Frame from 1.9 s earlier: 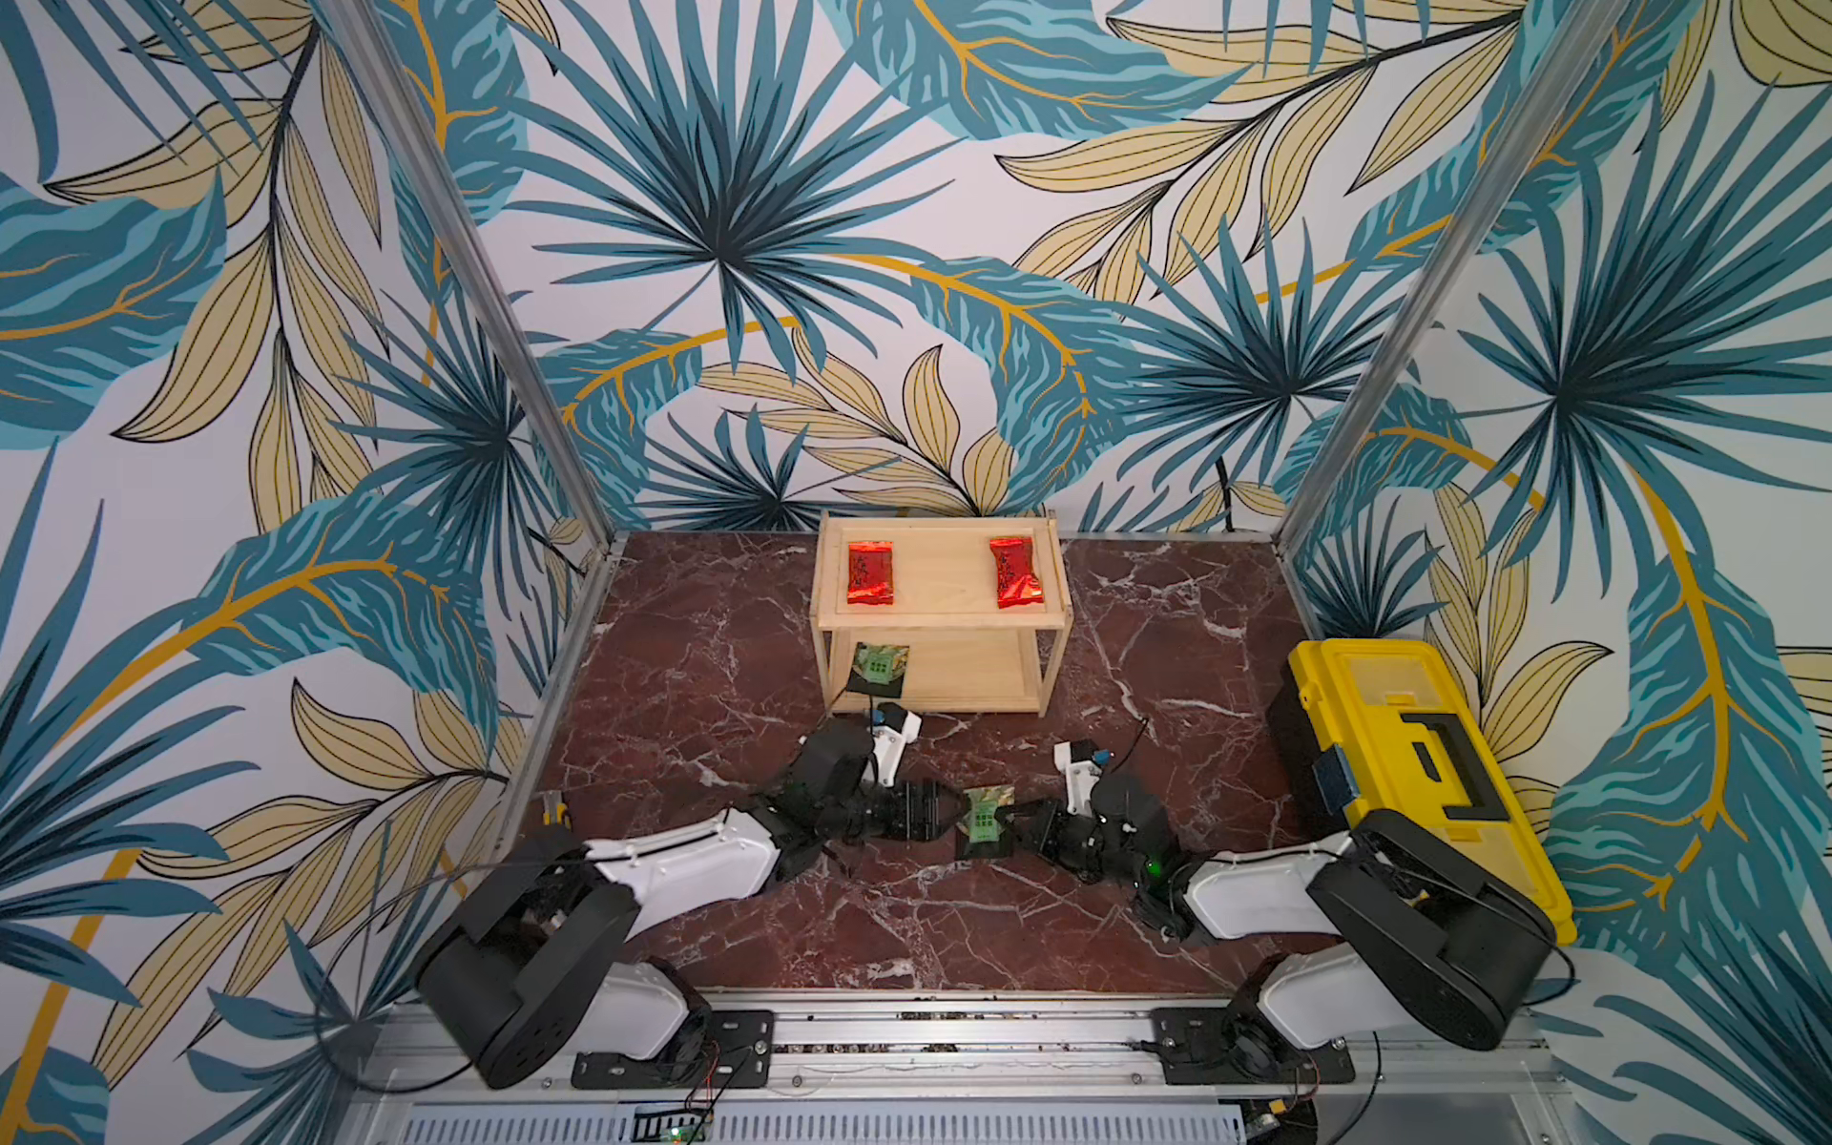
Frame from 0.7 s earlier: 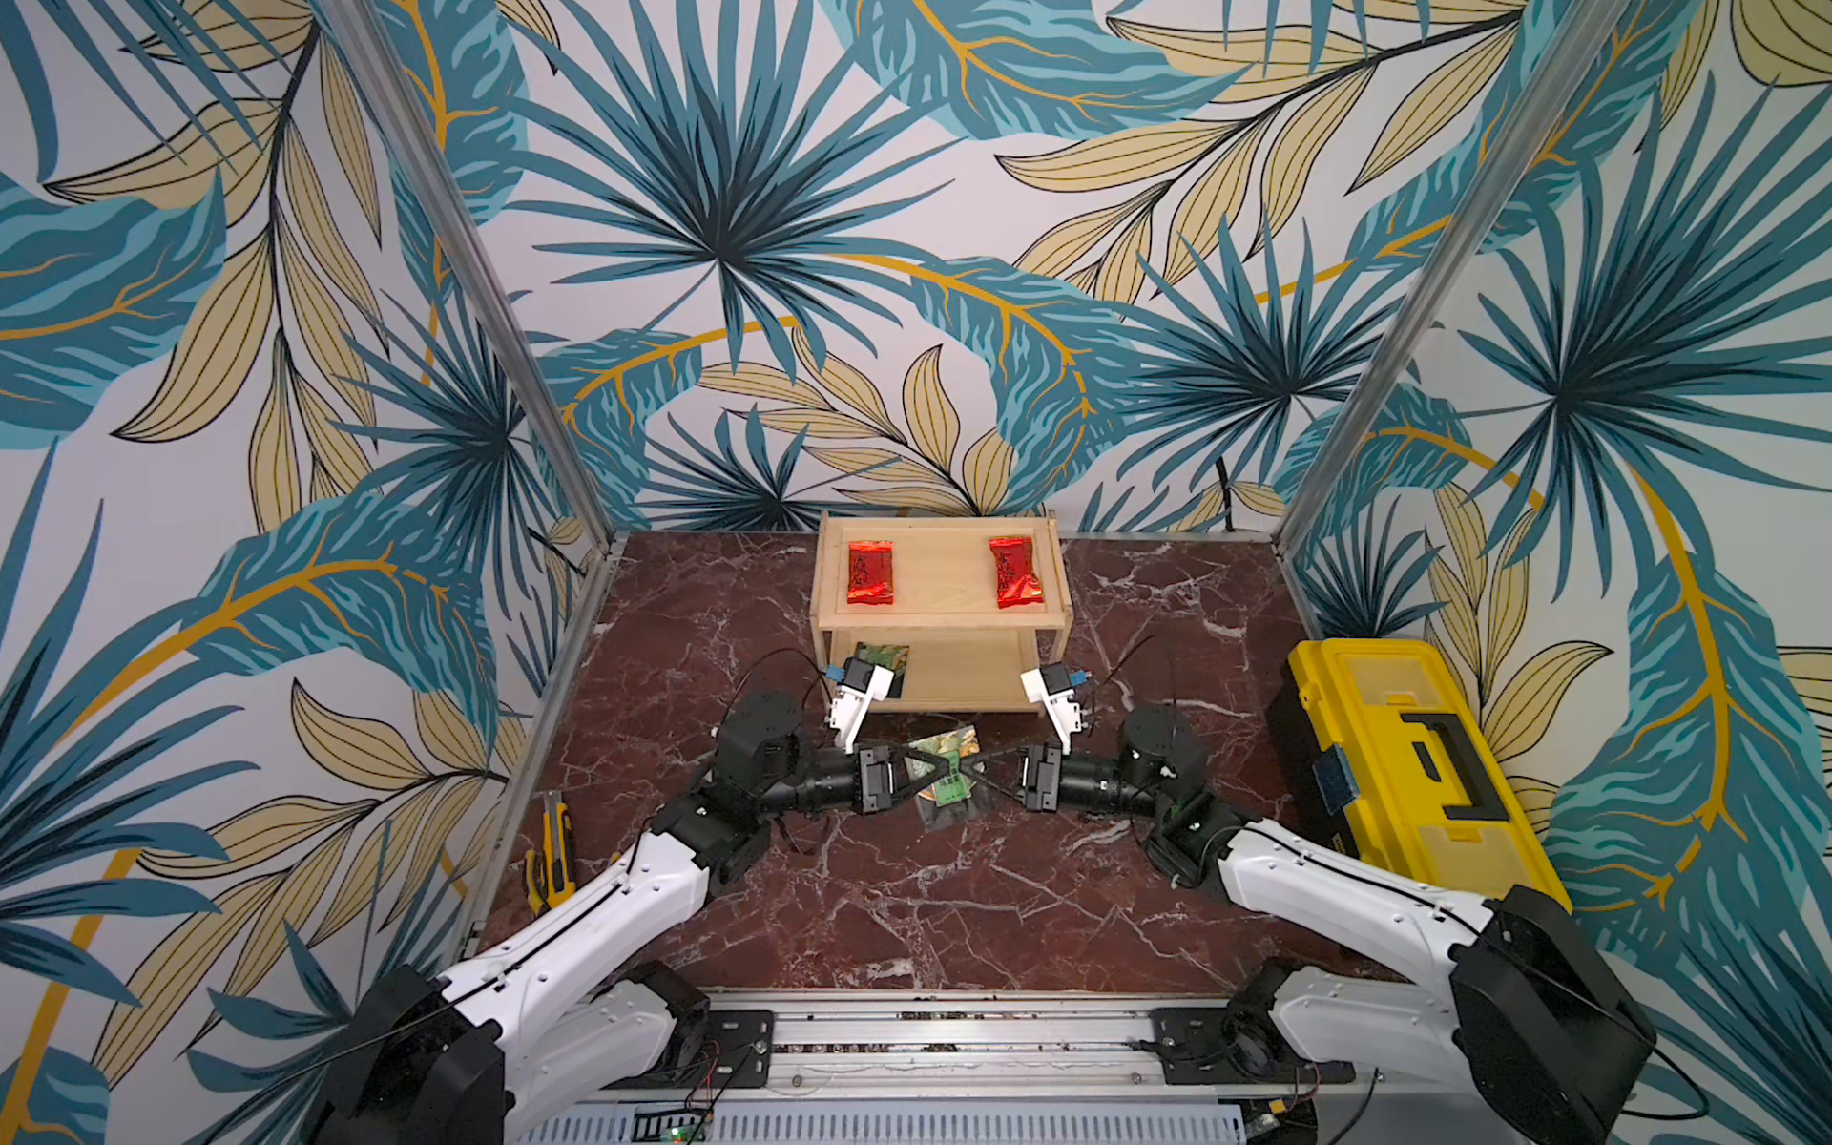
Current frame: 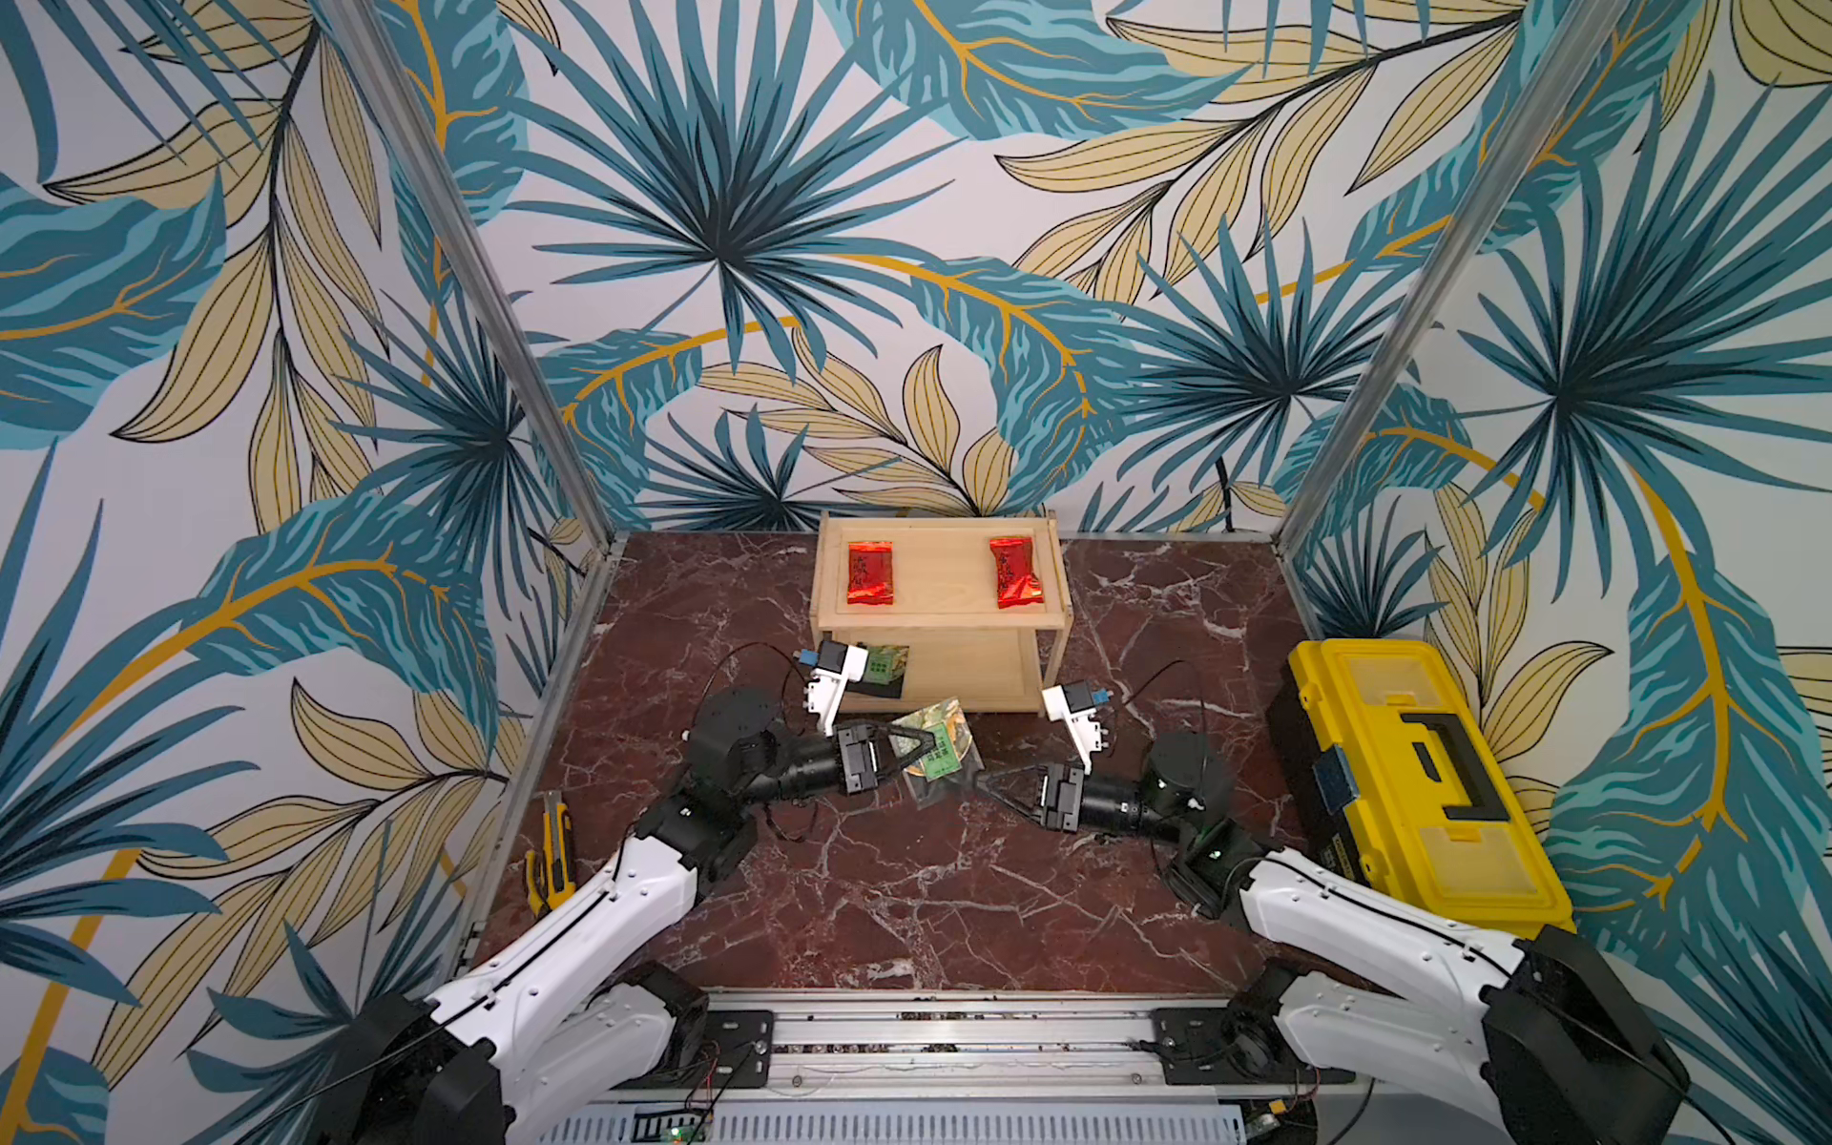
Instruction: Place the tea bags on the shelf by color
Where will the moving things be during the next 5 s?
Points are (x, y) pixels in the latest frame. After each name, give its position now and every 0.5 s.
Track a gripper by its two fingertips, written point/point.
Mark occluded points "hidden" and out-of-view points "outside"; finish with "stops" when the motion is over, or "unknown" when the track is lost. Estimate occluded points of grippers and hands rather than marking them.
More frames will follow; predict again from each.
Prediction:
green tea bag: (939, 750) (938, 744) (937, 742) (967, 722) (978, 695) (969, 681) stops
robot's left gripper: (930, 741)/(931, 741) (929, 734)/(930, 734) (930, 735)/(931, 735) (886, 726)/(921, 721) (843, 706)/(889, 702) stops
robot's right gripper: (976, 780)/(980, 778) (977, 766)/(977, 765) (974, 760)/(974, 760) (1004, 737)/(1004, 737) (991, 713)/(992, 713) (971, 696)/(972, 696) (986, 684)/(988, 685) (998, 686)/(1000, 686) (996, 686)/(1017, 686) (985, 699)/(986, 699) (981, 715)/(983, 714)

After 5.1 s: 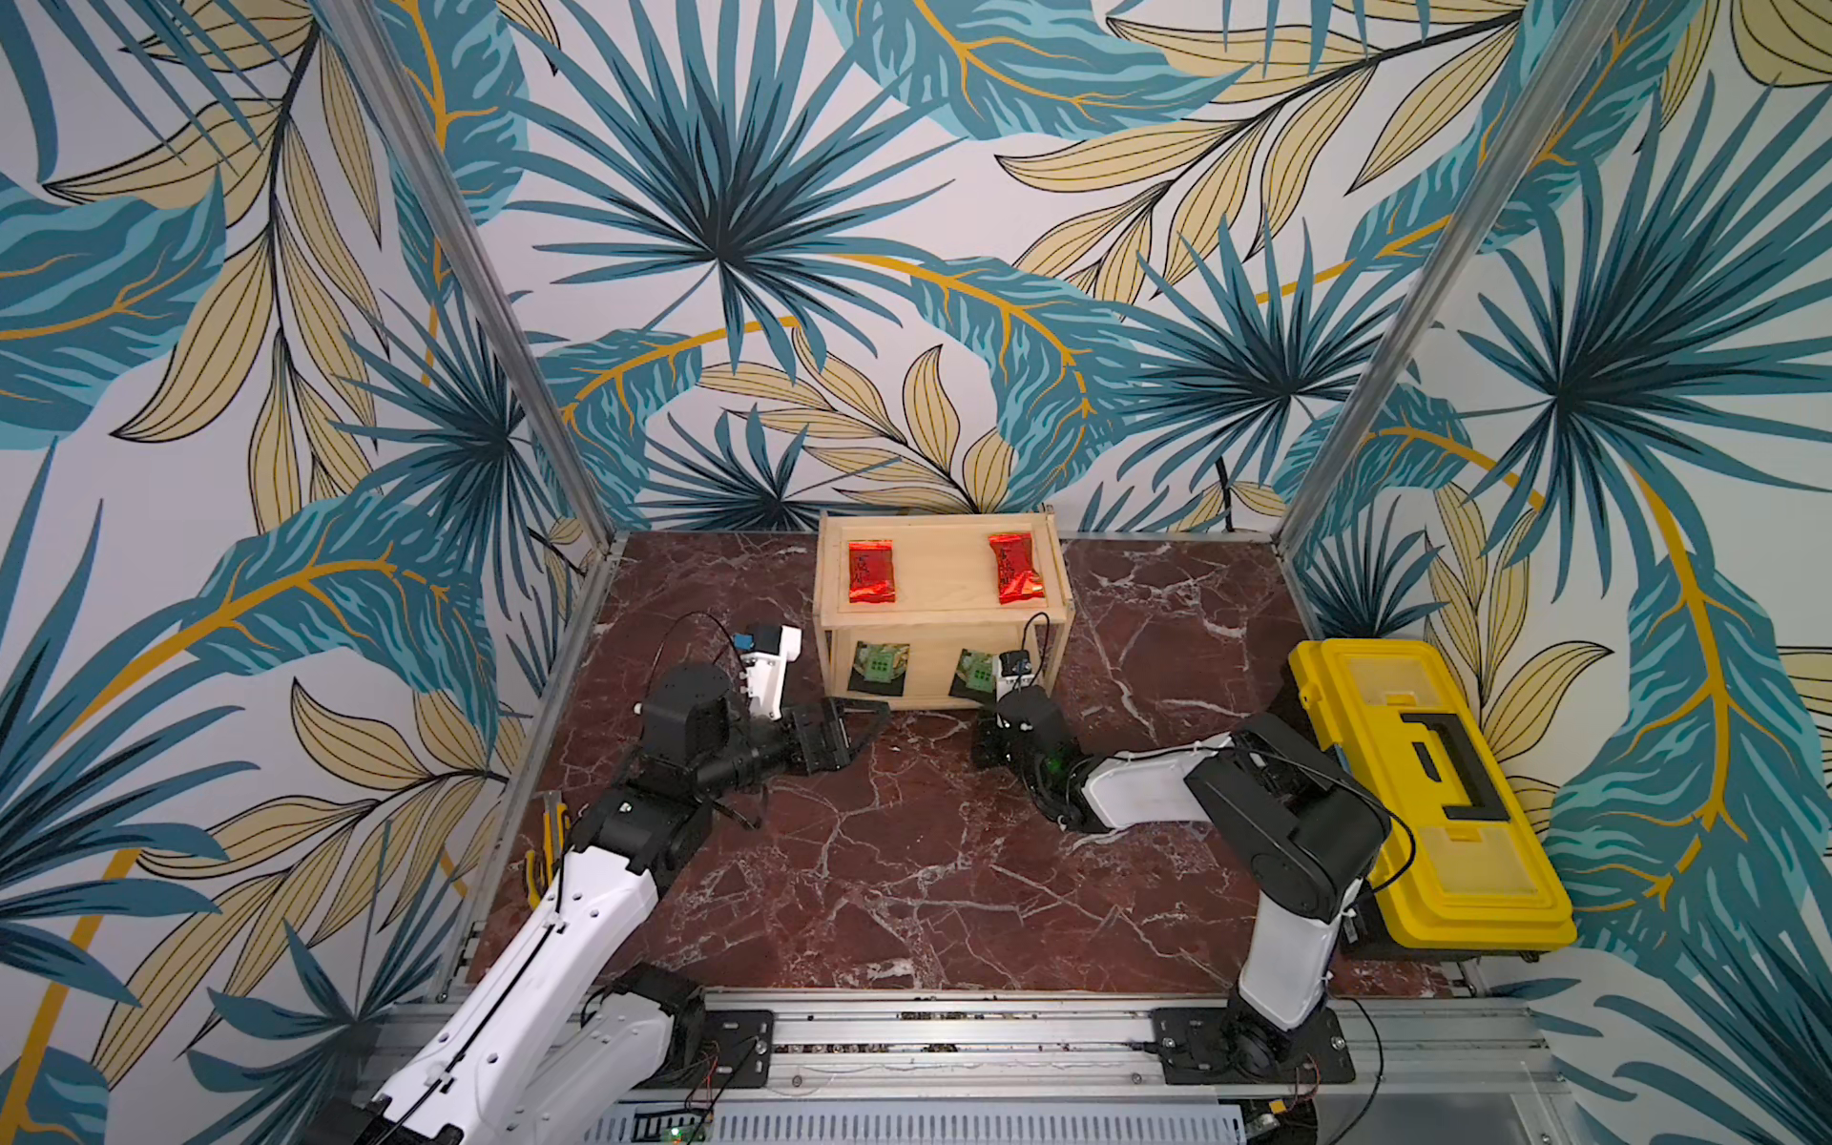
robot's left gripper: (840, 713)/(885, 709) (840, 712)/(884, 709) (839, 712)/(884, 709) (840, 715)/(884, 711) (840, 715)/(884, 711) (838, 714)/(883, 711) (838, 714)/(883, 711) (839, 714)/(883, 711) (837, 714)/(883, 710) (708, 709)/(782, 702) (663, 705)/(736, 697)
robot's right gripper: (982, 710)/(983, 710) (987, 702)/(989, 702) (989, 697)/(990, 697) (990, 693)/(992, 693) (987, 687)/(989, 687) (987, 682)/(988, 682) (987, 679)/(988, 679) (987, 684)/(991, 684) (986, 686)/(992, 685) (1041, 719)/(1112, 703) (1171, 713)/(1249, 718)

